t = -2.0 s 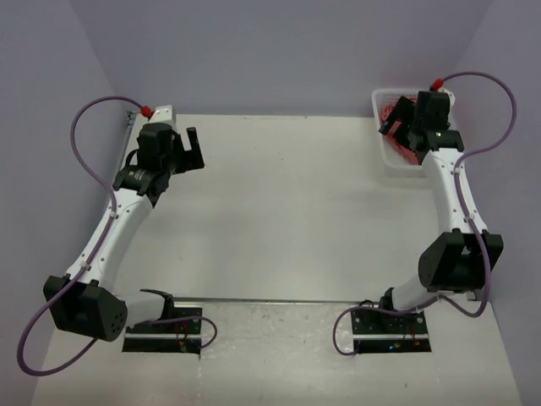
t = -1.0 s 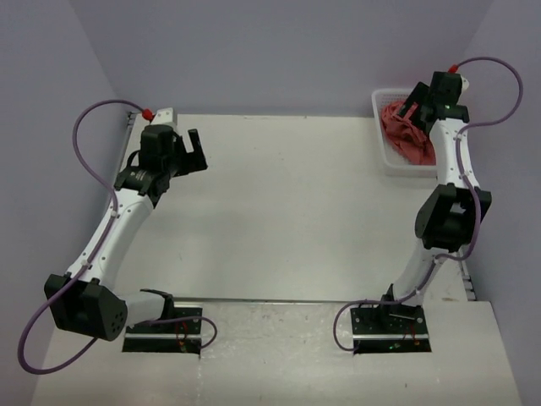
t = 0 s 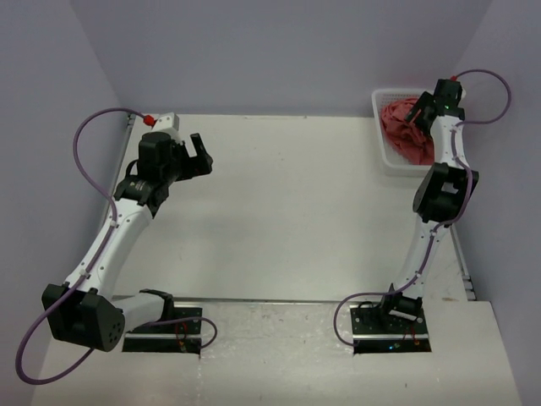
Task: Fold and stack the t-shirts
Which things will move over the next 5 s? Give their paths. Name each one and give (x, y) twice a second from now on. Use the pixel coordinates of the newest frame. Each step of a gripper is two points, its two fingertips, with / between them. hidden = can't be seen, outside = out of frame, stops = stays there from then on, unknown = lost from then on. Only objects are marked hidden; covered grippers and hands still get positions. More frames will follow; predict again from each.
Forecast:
red t-shirt: (412, 131) (412, 131) (412, 131) (412, 130) (413, 114) (400, 111) (346, 173) (348, 166) (328, 191) (246, 225) (258, 201)
robot's left gripper: (182, 165)/(211, 159) (181, 164)/(210, 159) (181, 167)/(210, 162) (183, 172)/(212, 167) (187, 182)/(215, 177) (184, 183)/(213, 178) (156, 147)/(189, 139) (149, 143)/(183, 135) (151, 145)/(185, 137) (157, 150)/(190, 142) (182, 159)/(213, 156)
robot's right gripper: (411, 122)/(429, 134) (424, 125)/(429, 128) (430, 121)/(430, 121) (413, 111)/(413, 111) (402, 72)/(402, 72) outside (401, 41)/(401, 41) (360, 86)/(360, 86) (323, 109)/(323, 109) (283, 119)/(283, 119) (328, 129)/(358, 126)

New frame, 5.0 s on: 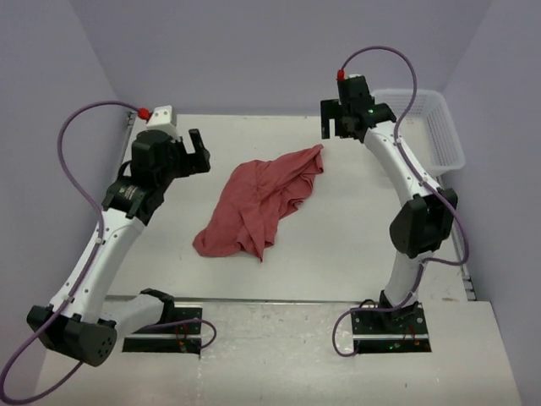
robot's left gripper: (176, 157)/(208, 153) (225, 199)/(252, 202) (239, 206)/(257, 208) (236, 207)/(249, 208) (246, 206)/(249, 207) (230, 182)/(230, 182) (216, 159)/(216, 159) (216, 168)/(216, 168) (219, 174)/(219, 174) (222, 184)/(222, 184) (224, 185)/(224, 185)
robot's right gripper: (329, 132)/(359, 129) (350, 120)/(376, 119) (344, 141)/(368, 139) (344, 144)/(367, 141) (343, 143)/(366, 141) (333, 150)/(345, 150) (312, 173)/(329, 172) (292, 162)/(309, 163) (290, 161)/(304, 161) (295, 154)/(315, 154) (293, 157)/(299, 158)

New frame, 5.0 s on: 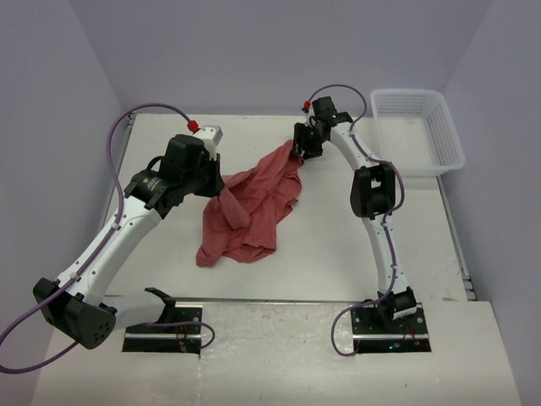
red t-shirt: (249, 206) (250, 206) (273, 173) (250, 175) (260, 196) (270, 196) (272, 191) stops
robot's left gripper: (224, 185)/(224, 185) (222, 184)/(222, 184) (206, 144)/(206, 144) (126, 111)/(126, 111) (113, 74)/(113, 74) (178, 67)/(178, 67) (210, 124)/(210, 124) (188, 130)/(217, 129) (230, 205)/(246, 207) (241, 256)/(256, 256) (238, 263)/(253, 263)
robot's right gripper: (291, 158)/(302, 159) (298, 157)/(298, 157) (348, 98)/(348, 98) (421, 116)/(421, 116) (450, 145)/(450, 145) (389, 164)/(389, 164) (348, 163)/(348, 163) (340, 155)/(340, 155) (341, 157)/(341, 157) (342, 163)/(342, 163) (342, 165)/(342, 165)

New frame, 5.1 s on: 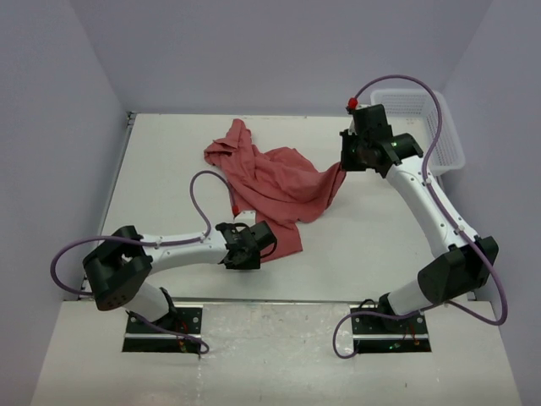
red t-shirt: (272, 189) (272, 189) (272, 189) (276, 182) (257, 169) (231, 167) (246, 173) (234, 193) (231, 188) (227, 186) (265, 196)
robot's left gripper: (238, 263)/(252, 263) (238, 258)/(247, 258) (251, 254)/(251, 254) (259, 225)/(259, 225) (185, 110)/(185, 110) (97, 52)/(97, 52) (59, 39)/(59, 39) (29, 36)/(29, 36) (90, 23)/(90, 23) outside outside
robot's right gripper: (342, 165)/(342, 165) (342, 165)/(342, 165) (342, 165)/(342, 165) (347, 162)/(347, 162) (373, 112)/(373, 112) (406, 93)/(406, 93) (472, 109)/(472, 109) (472, 123)/(472, 123) (437, 104)/(437, 104) (515, 151)/(515, 151) (363, 69)/(363, 69)

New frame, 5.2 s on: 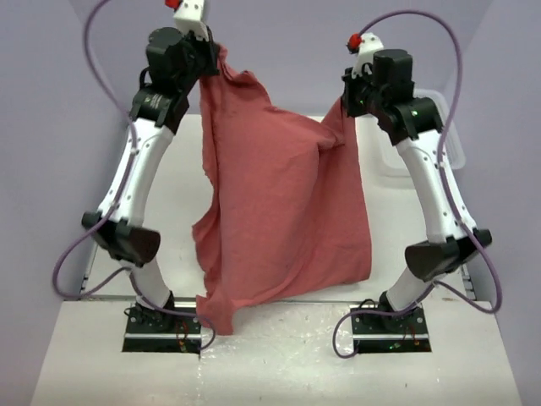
red t-shirt: (278, 200) (271, 194) (271, 192) (271, 194) (271, 197) (271, 200) (270, 205) stops
robot's left gripper: (218, 45)/(218, 45) (208, 113)/(208, 113) (213, 115)/(213, 115) (214, 119)/(214, 119) (215, 132)/(215, 132) (206, 135)/(206, 135) (204, 156)/(204, 156) (199, 158)/(199, 158) (183, 174)/(202, 169) (203, 127)/(203, 127) (216, 159)/(216, 159)
robot's right gripper: (343, 97)/(343, 97) (347, 126)/(347, 126) (350, 117)/(350, 117) (360, 124)/(360, 124) (352, 144)/(352, 144) (358, 146)/(358, 146) (359, 165)/(359, 165) (362, 167)/(362, 167) (358, 177)/(373, 179) (366, 154)/(366, 154) (348, 152)/(348, 152)

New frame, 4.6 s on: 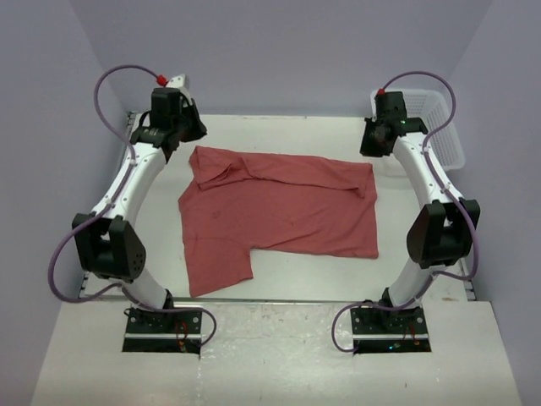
red t-shirt: (270, 209) (270, 209) (270, 209) (262, 207) (255, 206) stops
robot's left gripper: (205, 129)/(205, 129) (216, 160)/(216, 160) (210, 168)/(210, 168) (193, 171)/(193, 171) (184, 172)/(184, 172) (185, 173)/(185, 173) (195, 166)/(195, 166) (202, 165)/(202, 165) (202, 166)/(202, 166) (202, 167)/(202, 167) (201, 172)/(201, 172)
robot's right gripper: (365, 154)/(365, 154) (348, 153)/(348, 153) (347, 162)/(347, 162) (348, 158)/(348, 158) (338, 151)/(357, 153) (345, 163)/(353, 164) (349, 160)/(355, 161) (343, 161)/(349, 162) (343, 160)/(350, 161) (344, 162)/(348, 163) (348, 160)/(348, 160)

